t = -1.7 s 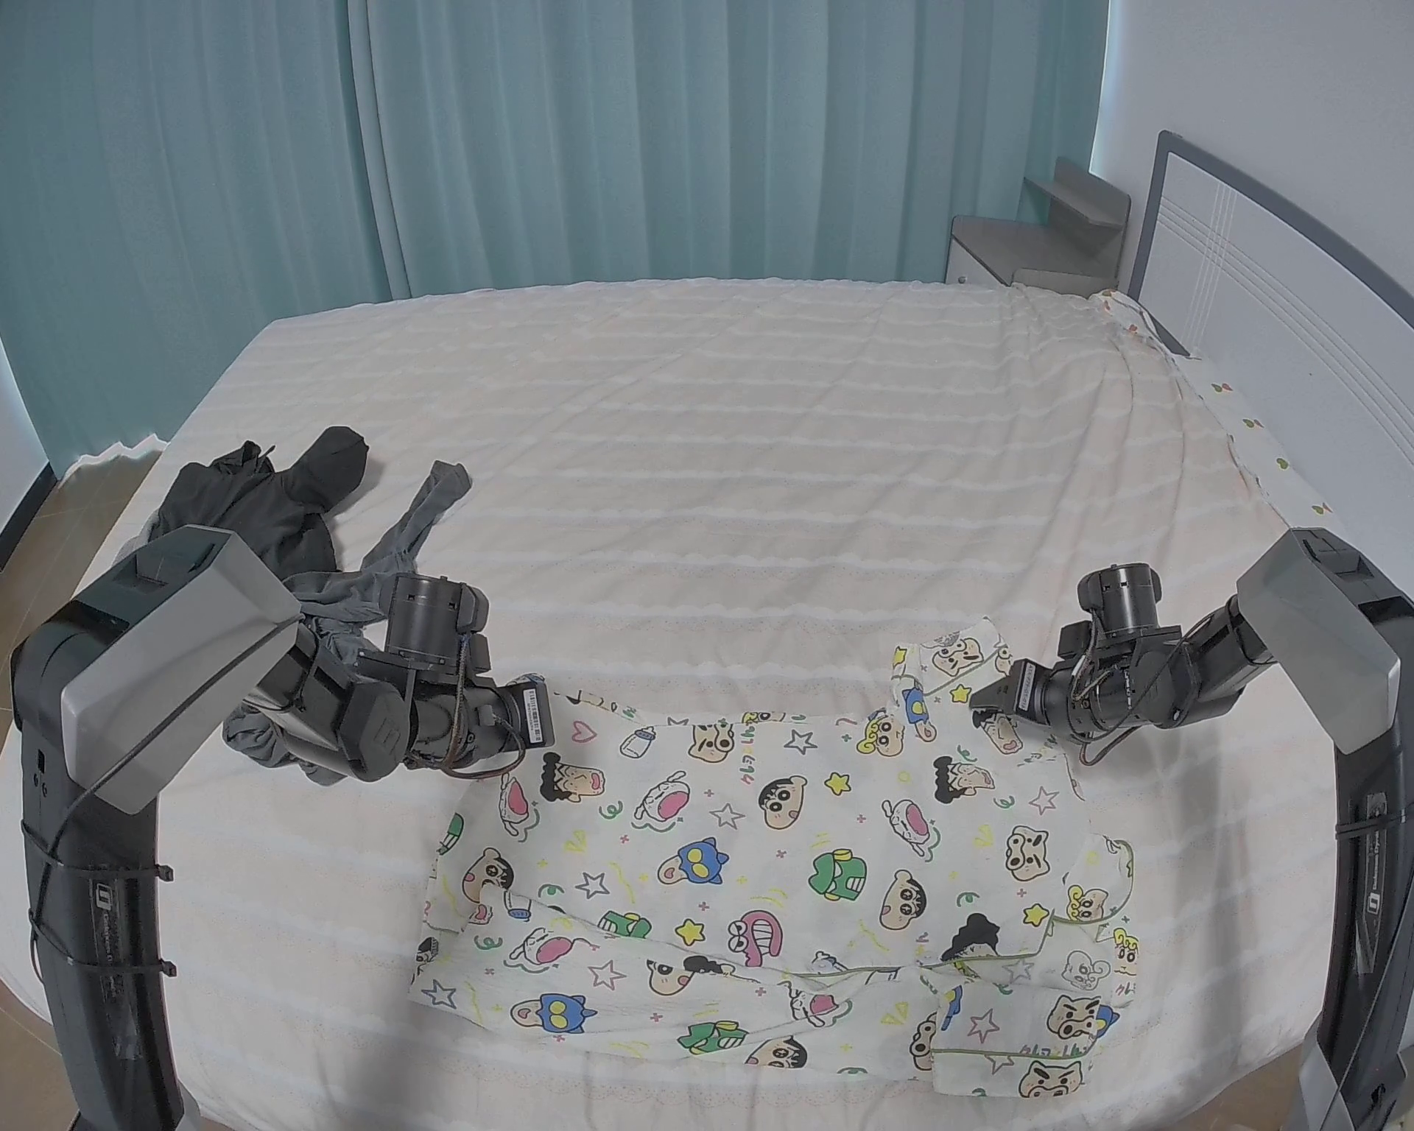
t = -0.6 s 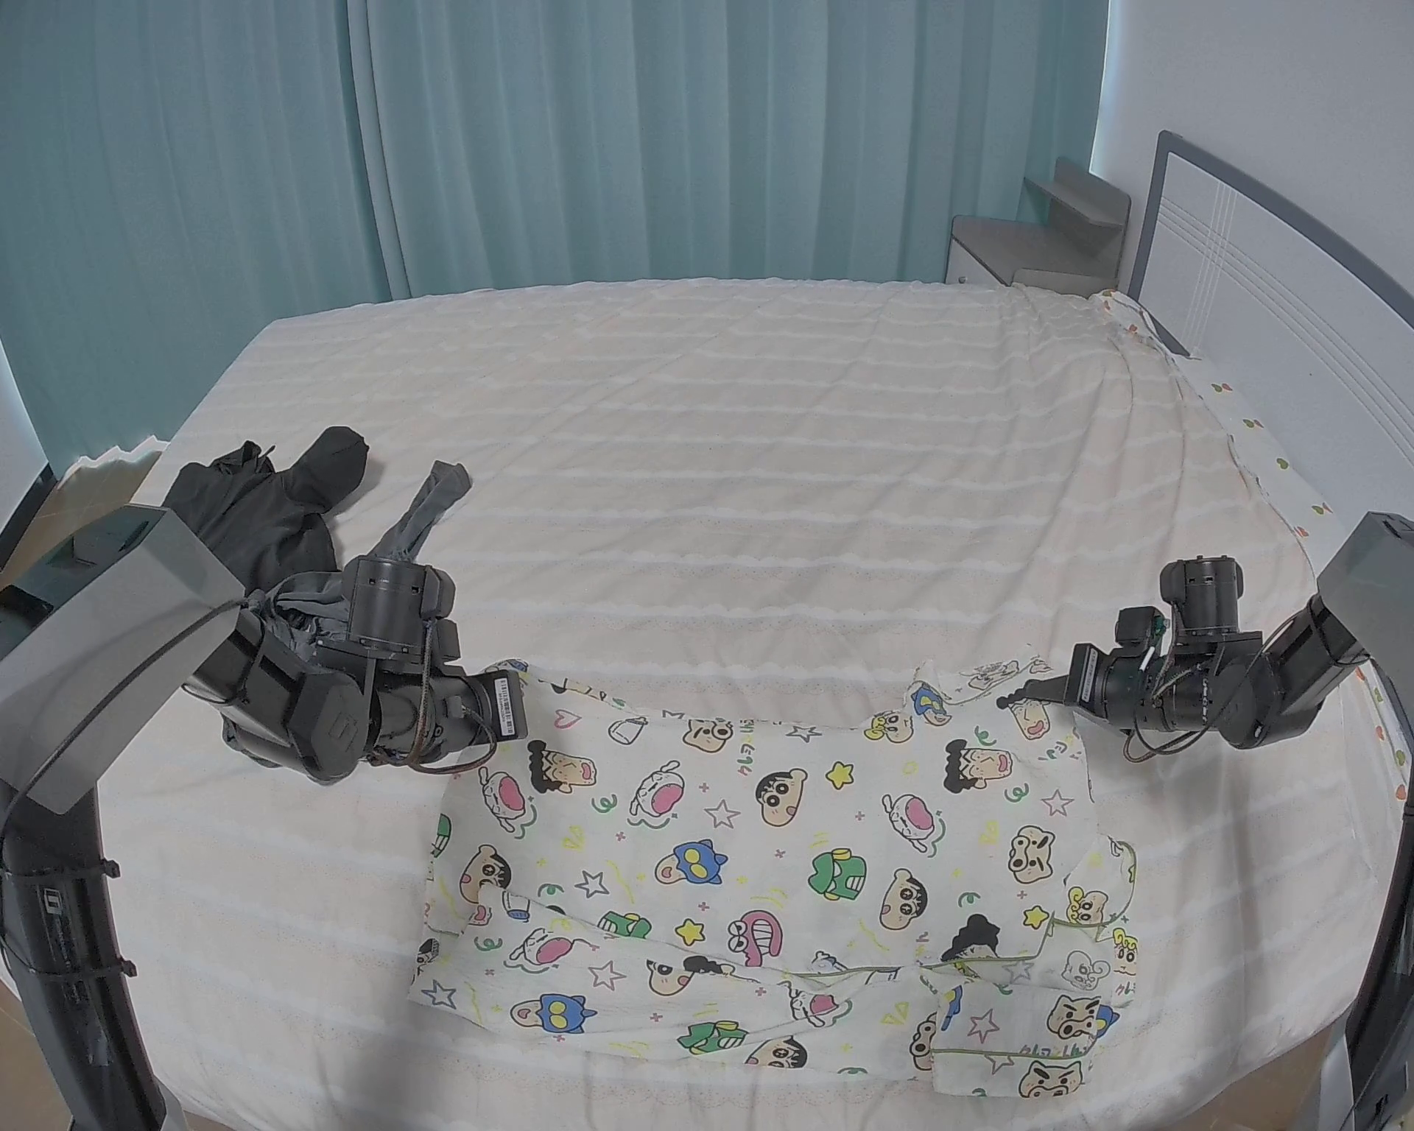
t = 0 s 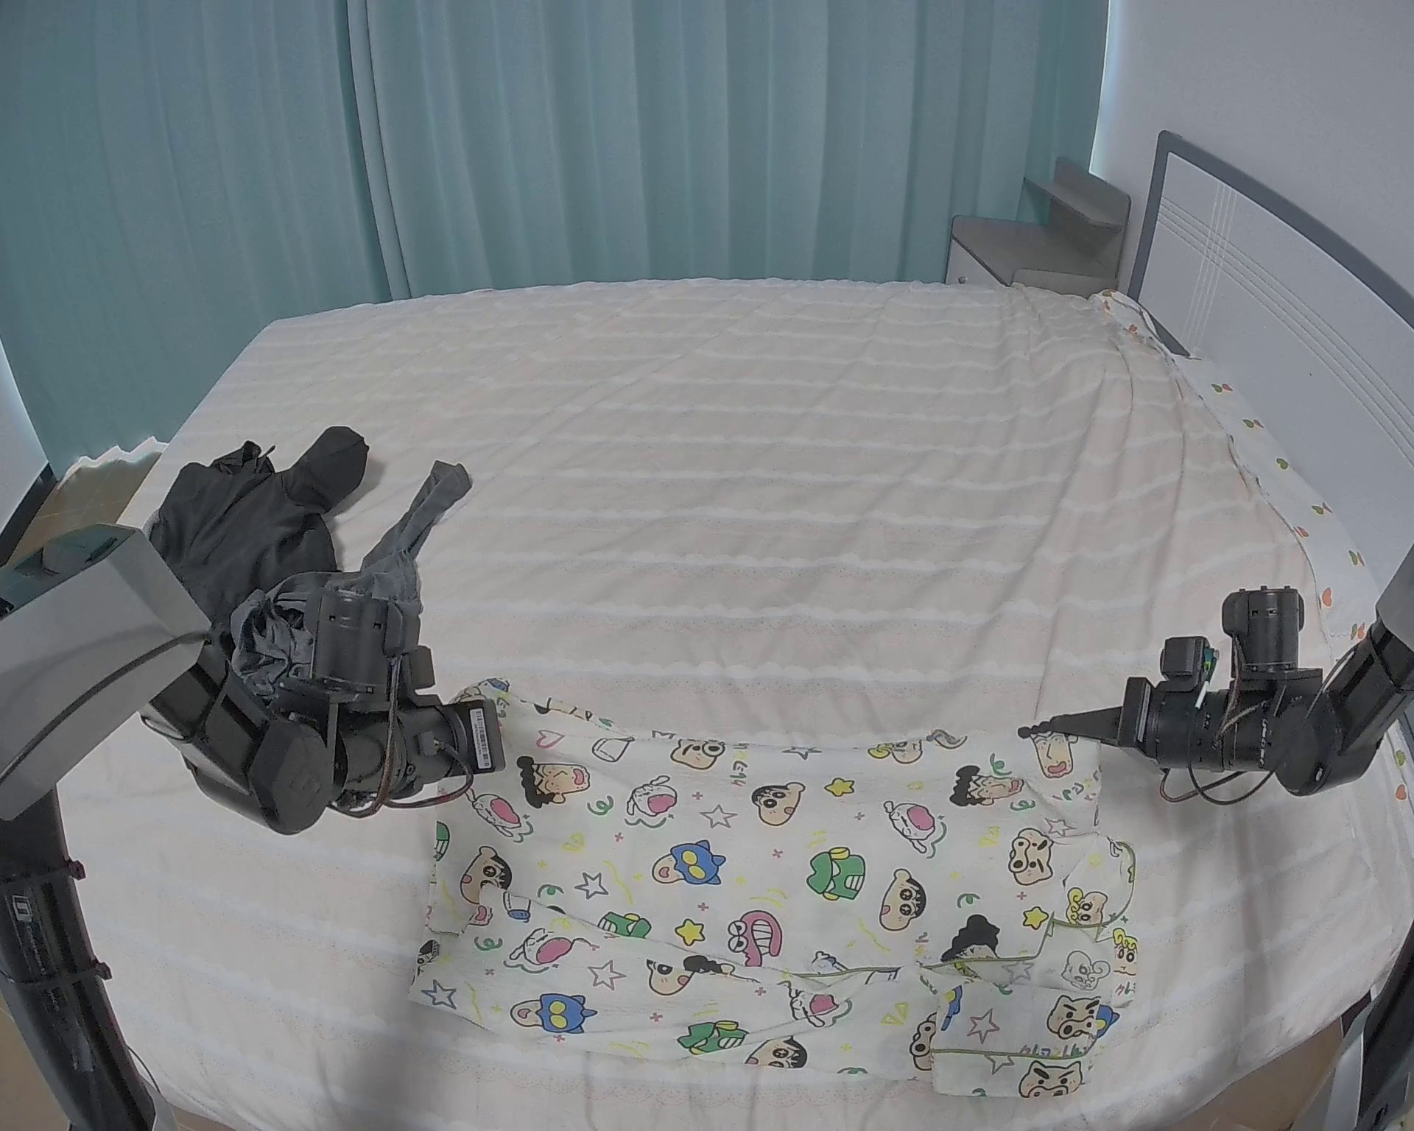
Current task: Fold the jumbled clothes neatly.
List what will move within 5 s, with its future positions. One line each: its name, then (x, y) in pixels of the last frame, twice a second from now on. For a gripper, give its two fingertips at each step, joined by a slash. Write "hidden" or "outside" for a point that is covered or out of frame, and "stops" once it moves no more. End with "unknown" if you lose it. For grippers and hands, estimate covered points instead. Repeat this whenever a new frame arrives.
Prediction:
white cartoon-print shirt: (782, 895) (786, 918) (790, 941) (791, 952) stops
robot's left gripper: (486, 729)/(490, 729) (470, 793)/(474, 793) (462, 857)/(466, 858) (469, 870)/(473, 871) (469, 886)/(473, 887) stops
robot's right gripper: (1057, 716)/(1059, 717) (1067, 807)/(1069, 807) (1075, 862)/(1077, 862) (1057, 879)/(1080, 881) (1025, 880)/(1068, 876) (1010, 868)/(1061, 857) (1033, 848)/(1085, 839) (1026, 851)/(1077, 839) (1000, 866)/(1052, 864) (1005, 876)/(1058, 878) (977, 870)/(1032, 874)

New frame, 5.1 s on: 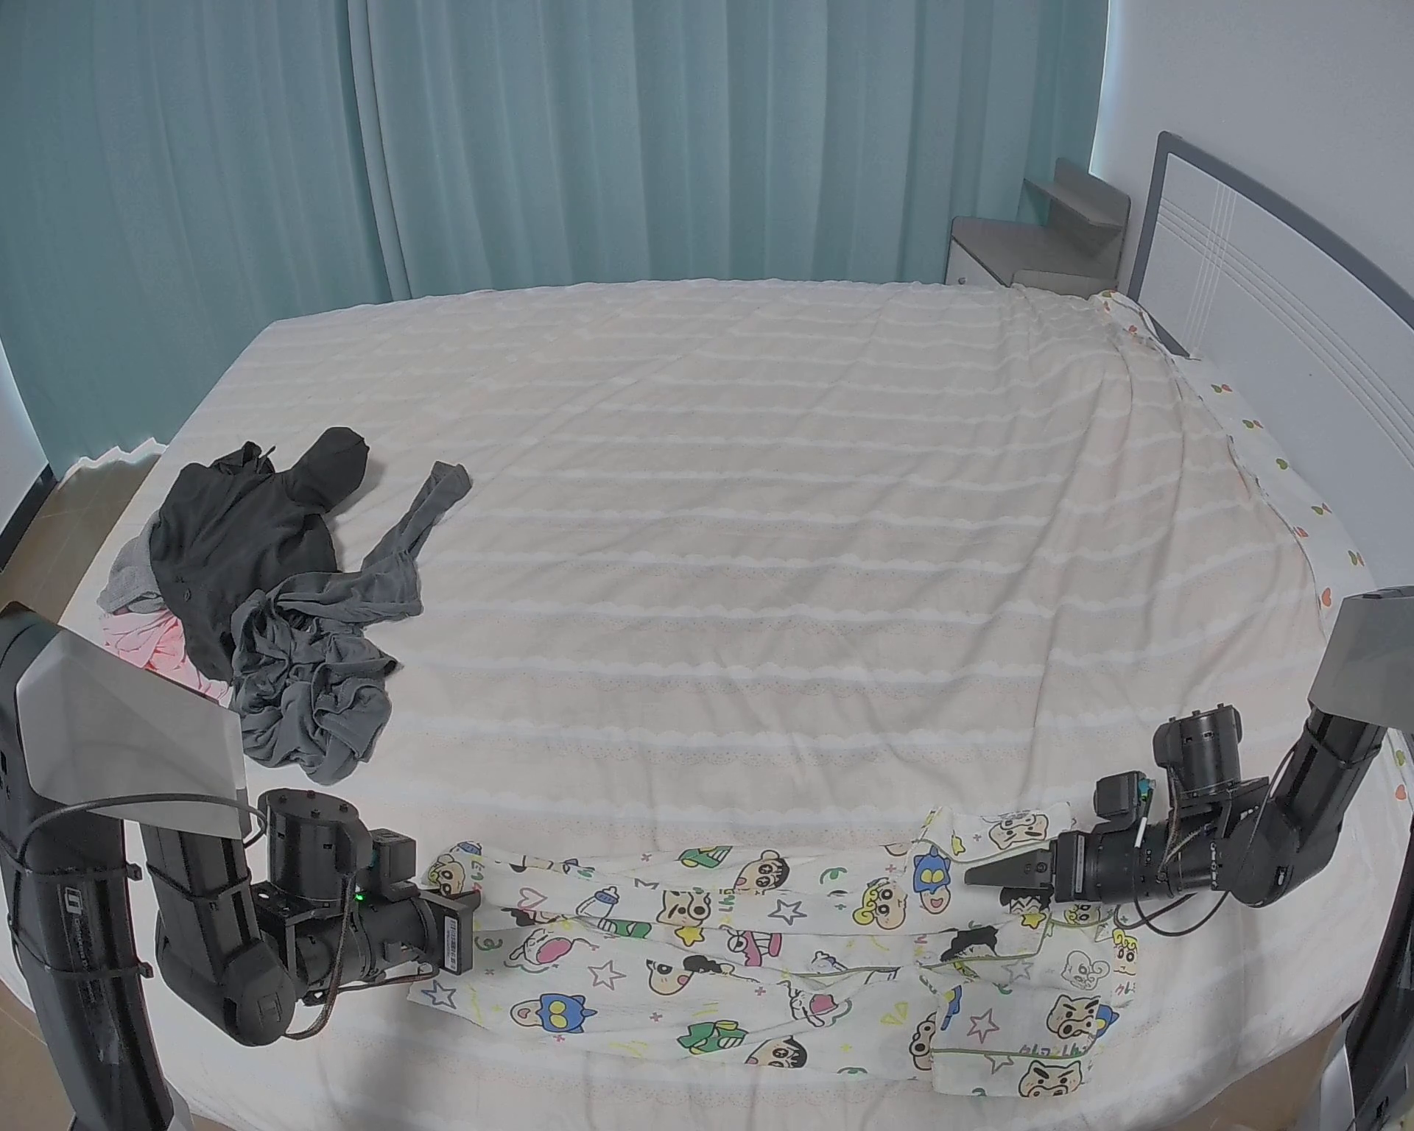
robot's left gripper: (469, 891)/(474, 892) (469, 876)/(473, 877) (455, 839)/(459, 841) (454, 875)/(458, 878) (456, 901)/(460, 904) (411, 890)/(502, 929) (404, 882)/(489, 873) (430, 877)/(473, 824) (437, 909)/(477, 852) (417, 893)/(472, 851) (384, 872)/(471, 858)
robot's right gripper: (966, 868)/(1022, 874) (1001, 875)/(1003, 876) (1047, 882)/(1048, 882) (1048, 940)/(1049, 940) (1049, 973)/(1051, 973) (1038, 975)/(1079, 968) (1110, 898)/(1149, 902) (1042, 851)/(1083, 868) (957, 894)/(1018, 915) (1007, 838)/(1057, 870) (1136, 724)/(1159, 780)

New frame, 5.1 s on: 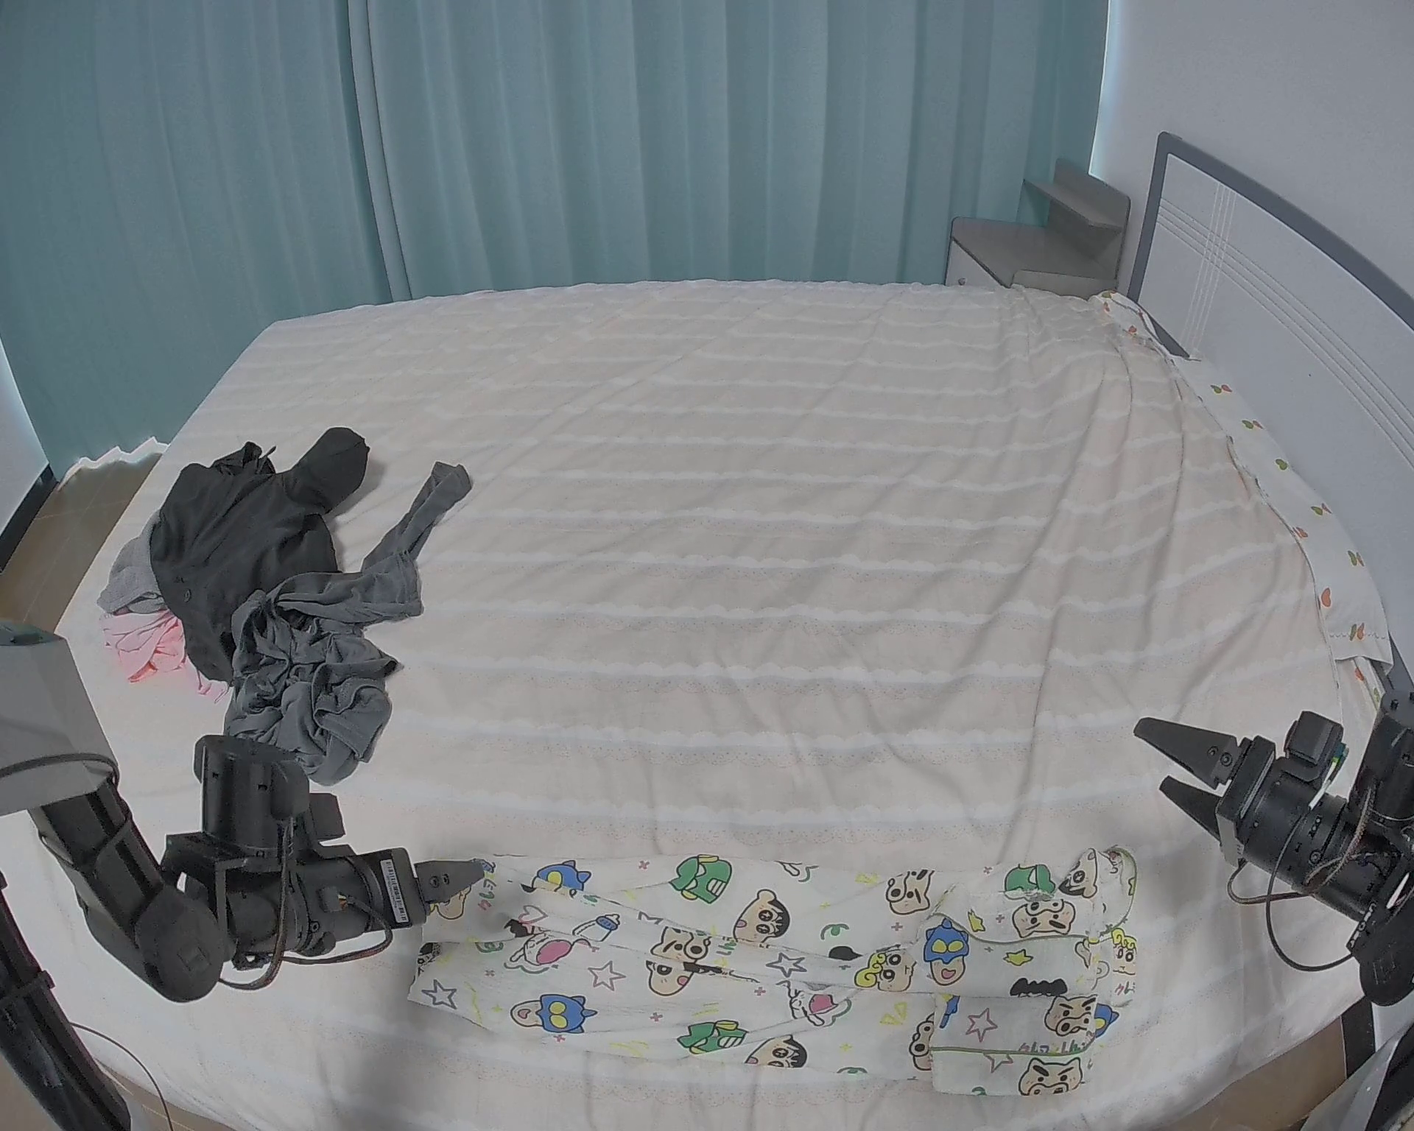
robot's left gripper: (387, 886)/(475, 870) (383, 942)/(477, 916) (419, 884)/(506, 857) (425, 889)/(511, 863) (462, 874)/(466, 872) (451, 831)/(455, 831) (443, 857)/(447, 858) (426, 917)/(430, 919) (428, 940)/(439, 947) (389, 931)/(464, 974) (400, 946)/(475, 950)
robot's right gripper: (1145, 716)/(1167, 773) (1184, 698)/(1199, 751) (1227, 691)/(1232, 739) (1241, 679)/(1241, 726) (1228, 696)/(1228, 740) (1217, 709)/(1221, 754) (1215, 711)/(1220, 756) stops

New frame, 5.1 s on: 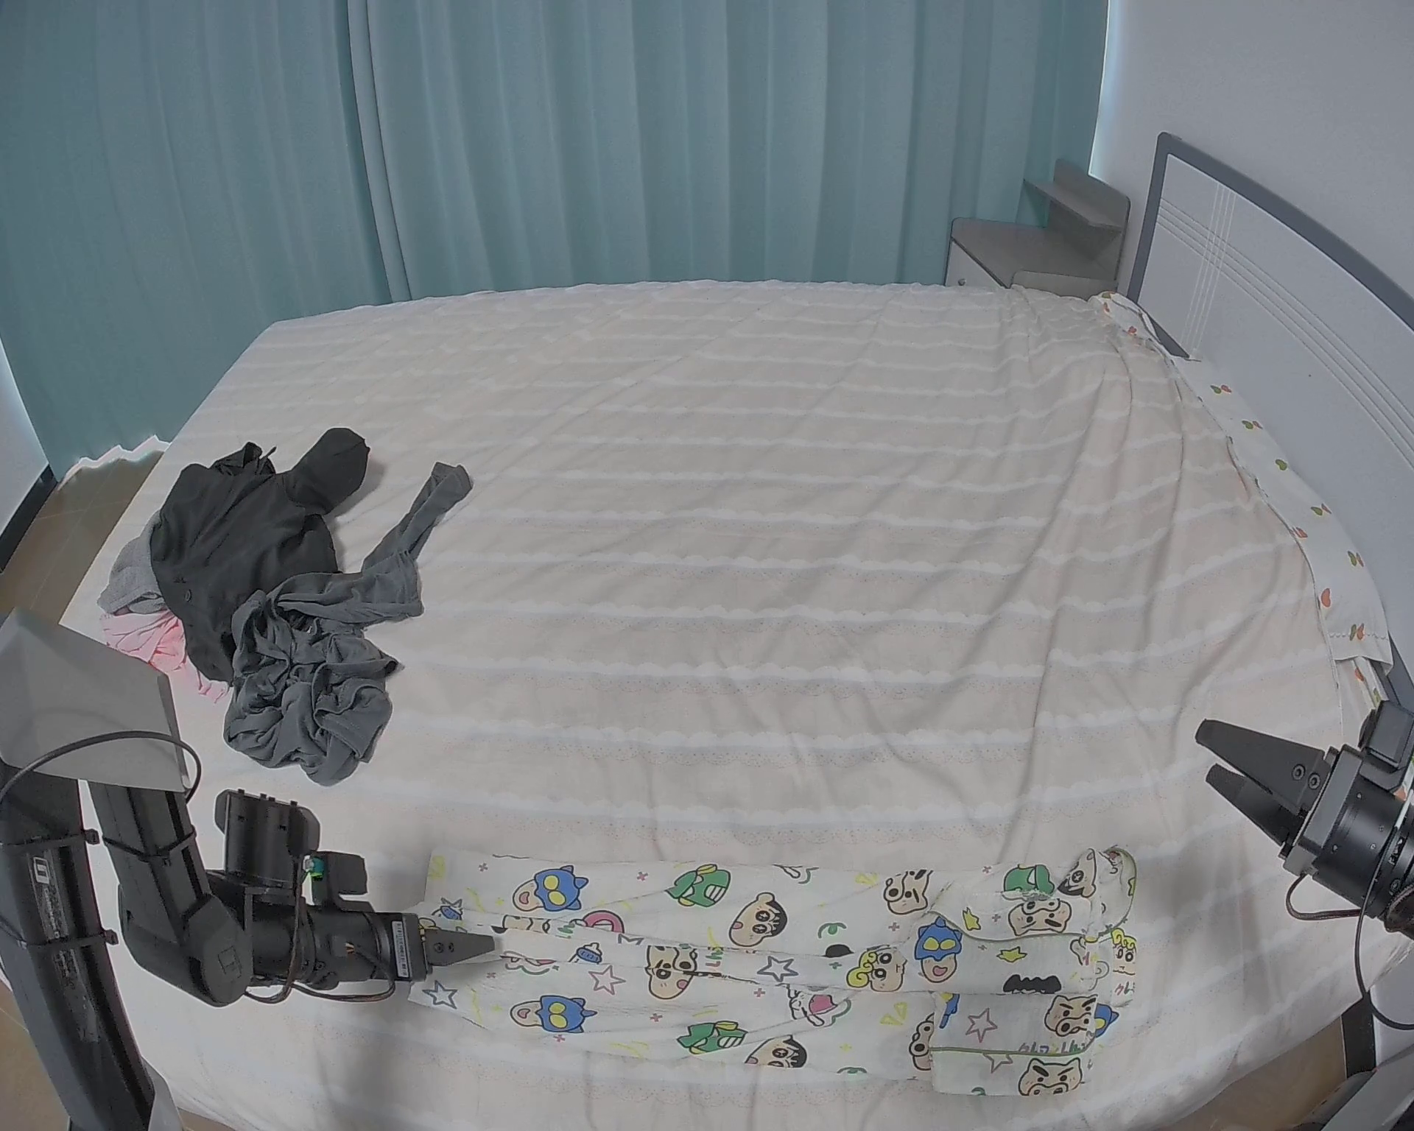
white cartoon-print shirt: (780, 963) (780, 963) (780, 963) (772, 963) (747, 961) (727, 961) (705, 959) (646, 953) (583, 940) (522, 926) (461, 911)
robot's left gripper: (411, 937)/(488, 939) (423, 934)/(507, 937) (470, 944)/(486, 946) (462, 938)/(467, 938) (410, 912)/(415, 912) (387, 911)/(392, 911) (366, 910)/(371, 909) (303, 882)/(307, 881) (187, 836)/(189, 834) (103, 809)/(104, 805) (152, 765)/(155, 762)

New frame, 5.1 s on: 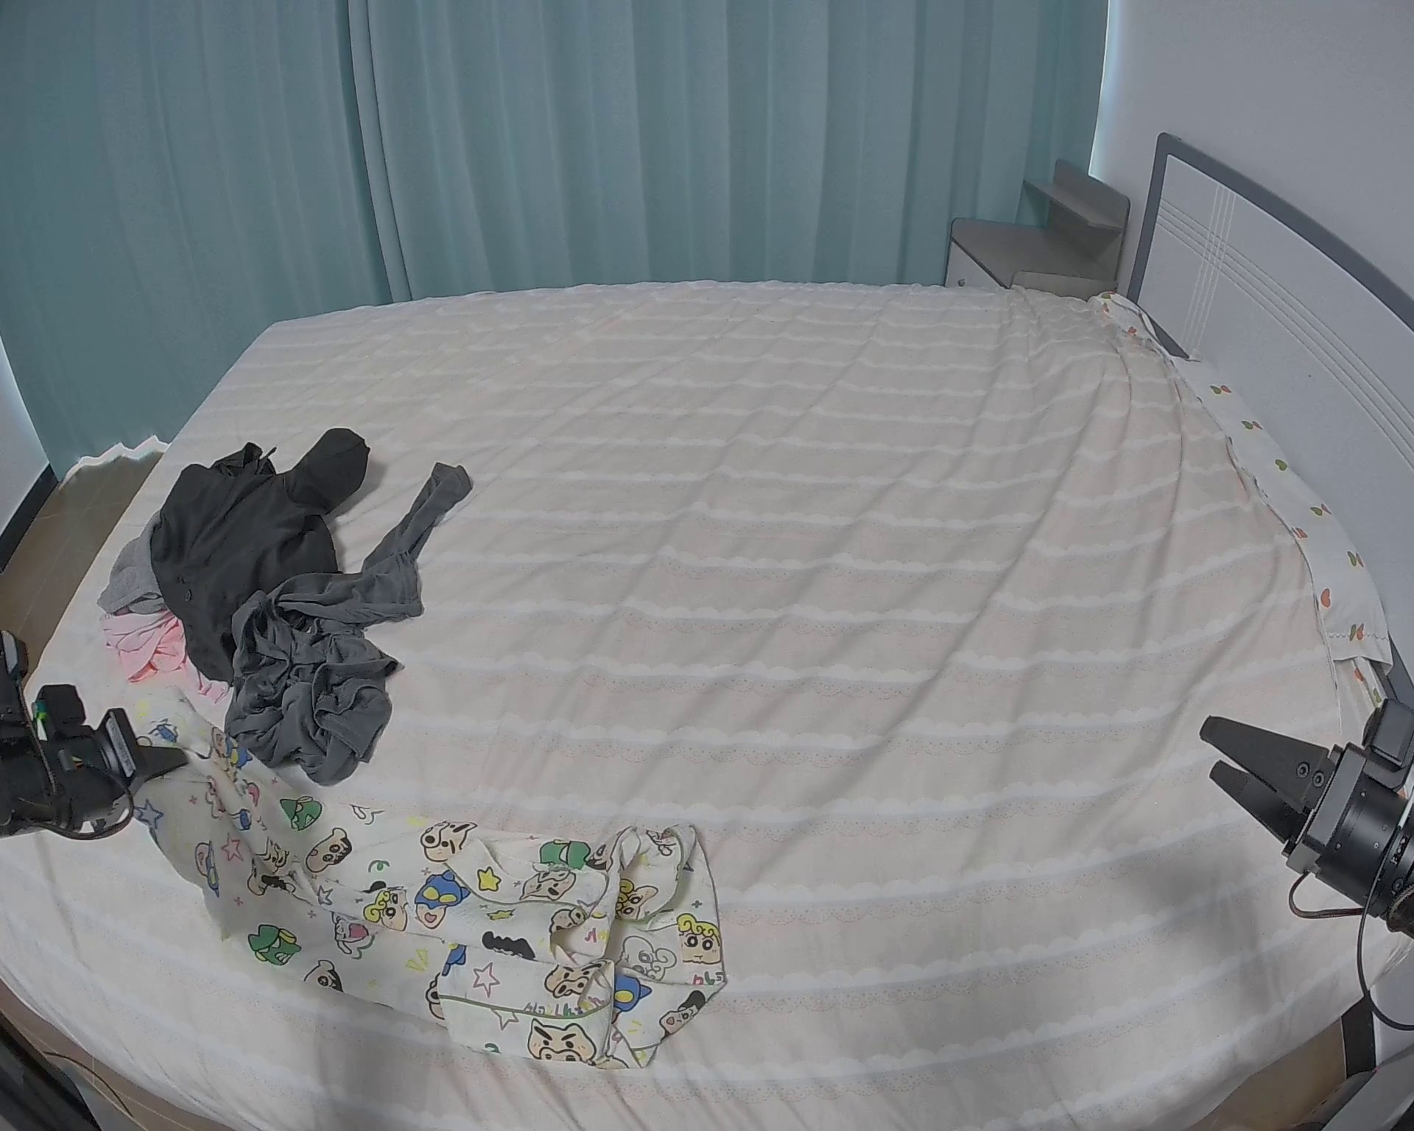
white cartoon-print shirt: (449, 908) (503, 912) (546, 924) (562, 936) (583, 941) (583, 941) (583, 930) (583, 902) (583, 875) stops
robot's left gripper: (181, 761)/(183, 757) (371, 786)/(377, 784) (607, 880)/(615, 879) (644, 904)/(659, 903) (581, 893)/(701, 882) (472, 915)/(576, 886) (426, 955)/(514, 917) (413, 952)/(493, 908) (406, 958)/(486, 912) stops
robot's right gripper: (1214, 715)/(1219, 760) (1216, 712)/(1220, 757) (1217, 708)/(1222, 754) (1217, 709)/(1222, 754) (1217, 710)/(1222, 755) (1143, 803)/(1150, 829) (912, 877)/(969, 896) (731, 905)/(818, 918) (651, 941)/(745, 946) (628, 931)/(722, 928) (669, 944)/(686, 943)

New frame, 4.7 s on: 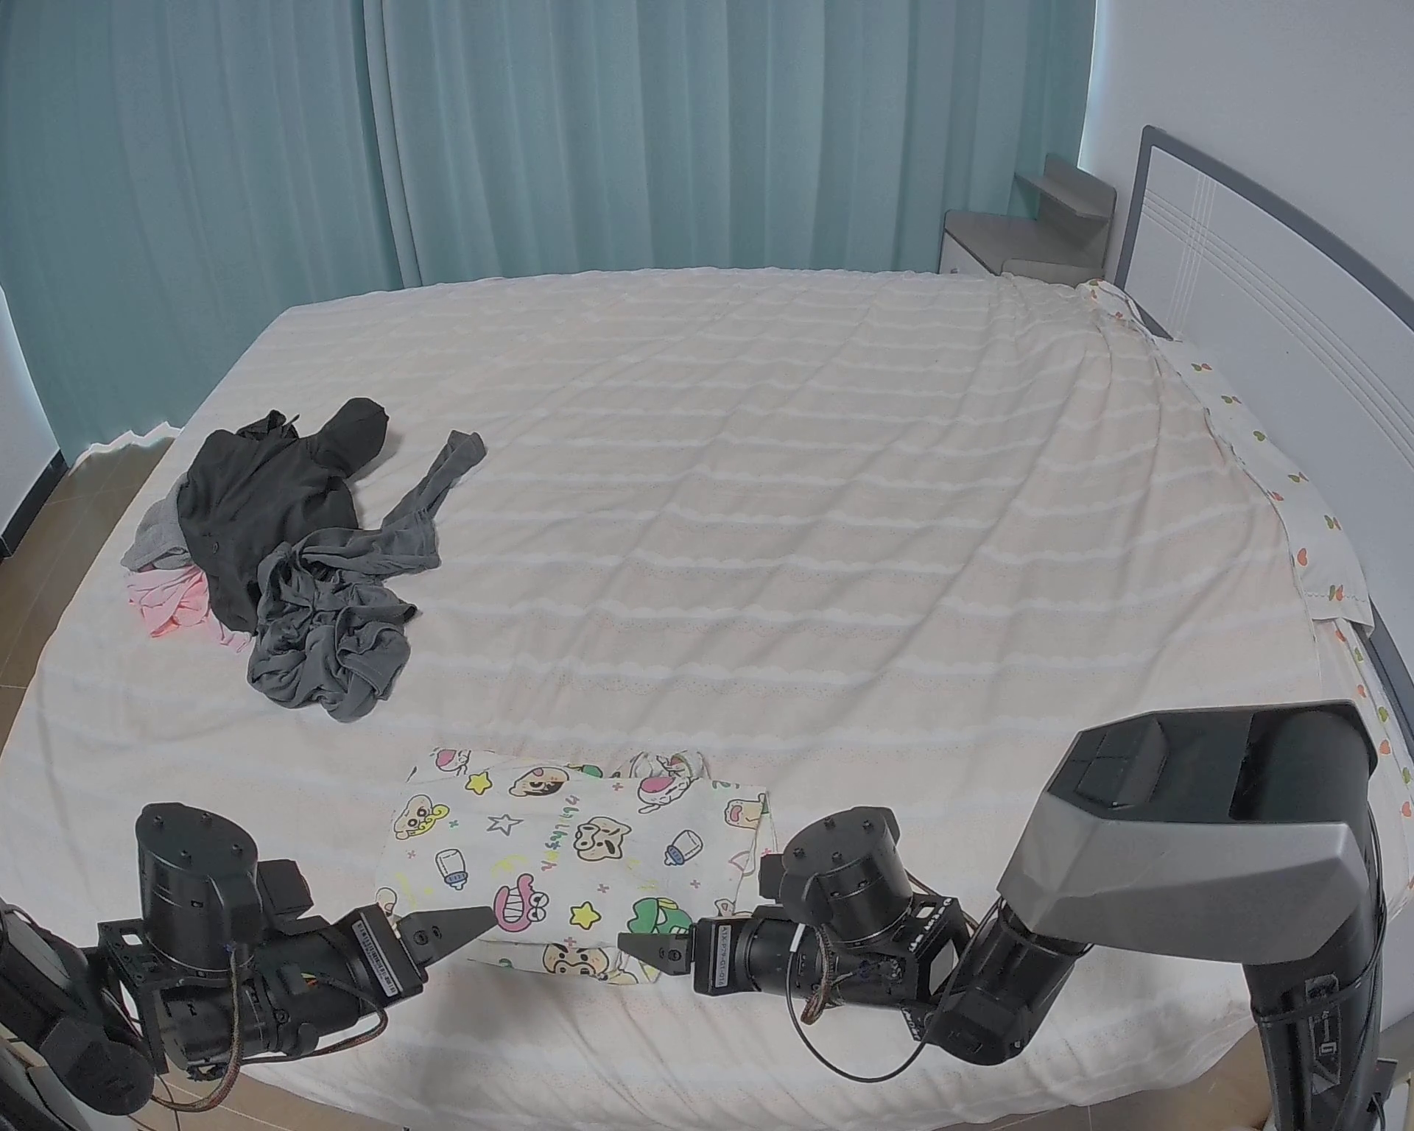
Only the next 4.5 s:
robot's left gripper: (407, 963)/(486, 918) (408, 966)/(488, 919) (407, 966)/(487, 919) (408, 966)/(487, 920) (407, 967)/(487, 920) (392, 903)/(478, 864) (354, 823)/(440, 816) (356, 833)/(427, 831) (401, 836)/(468, 829) (439, 855)/(505, 844)
robot's right gripper: (620, 927)/(715, 923) (682, 937)/(686, 937) (721, 955)/(725, 955) (742, 967)/(746, 967) (755, 972)/(770, 971) (729, 926)/(827, 921) (728, 870)/(822, 872) (728, 842)/(817, 849) (713, 839)/(800, 847) (677, 860)/(765, 863)

